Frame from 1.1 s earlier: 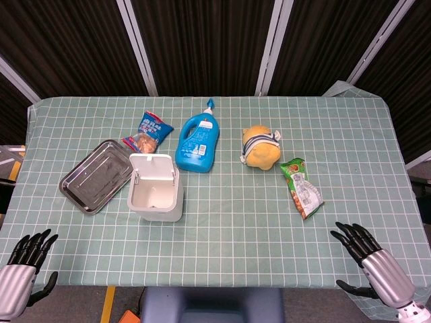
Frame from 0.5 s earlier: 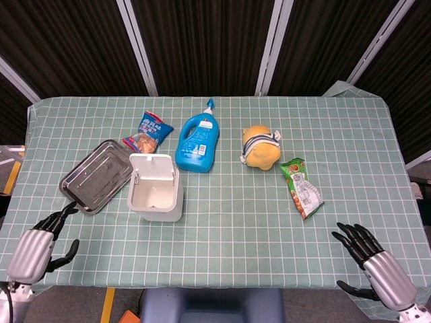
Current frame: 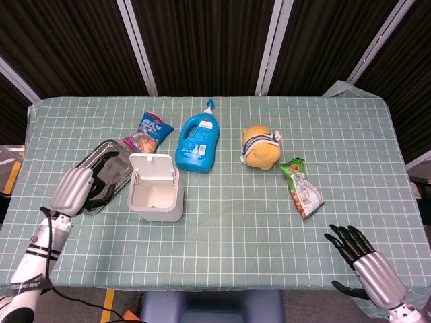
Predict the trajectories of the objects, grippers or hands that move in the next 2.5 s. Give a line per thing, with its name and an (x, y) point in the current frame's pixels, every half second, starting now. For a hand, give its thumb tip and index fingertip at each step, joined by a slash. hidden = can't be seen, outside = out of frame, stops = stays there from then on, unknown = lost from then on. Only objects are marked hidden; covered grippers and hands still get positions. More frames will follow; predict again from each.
left hand: (113, 185)/(119, 153) (146, 172)/(153, 147) (153, 180)/(160, 159) (143, 203)/(154, 181) (141, 222)/(154, 196) (143, 222)/(157, 190)
right hand: (333, 283)/(325, 234) (333, 276)/(325, 229) (337, 274)/(330, 225) (335, 279)/(327, 230) (334, 282)/(326, 233) (335, 283)/(327, 234)

